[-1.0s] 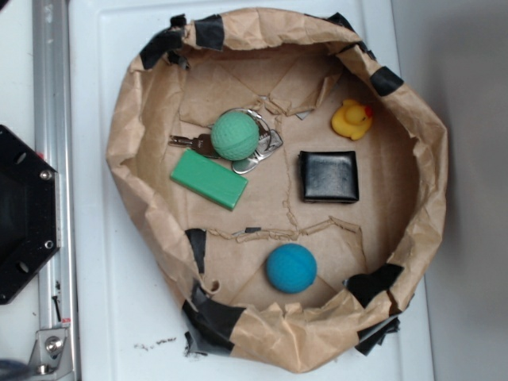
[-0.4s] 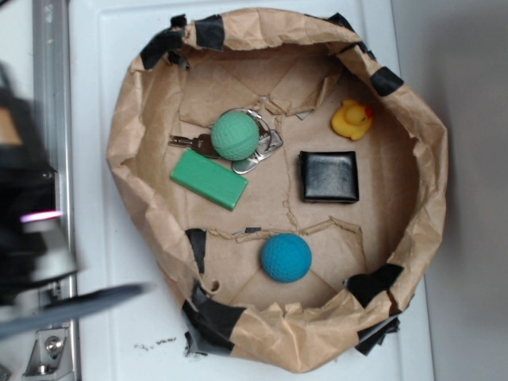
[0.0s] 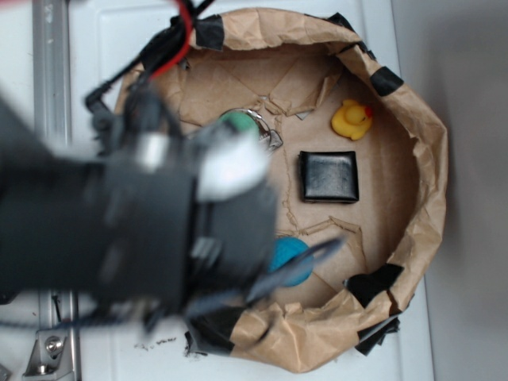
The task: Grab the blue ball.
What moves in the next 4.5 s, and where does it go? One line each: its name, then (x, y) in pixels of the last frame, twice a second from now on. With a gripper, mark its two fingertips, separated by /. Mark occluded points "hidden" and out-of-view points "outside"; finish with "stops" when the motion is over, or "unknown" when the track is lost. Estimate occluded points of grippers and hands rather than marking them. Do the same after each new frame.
blue ball: (288, 261) (287, 260) (292, 265) (294, 265) (288, 257) (302, 278) (310, 282) (294, 277) (283, 278) (265, 289)
robot's right gripper: (140, 126)/(206, 204) (227, 158)/(309, 176) (248, 235)/(318, 245) (262, 263)/(307, 267) (253, 226)/(278, 239) (263, 153)/(275, 174) (256, 149)/(285, 186) (249, 199)/(327, 221) (262, 262)/(334, 265) (230, 306)/(283, 316)

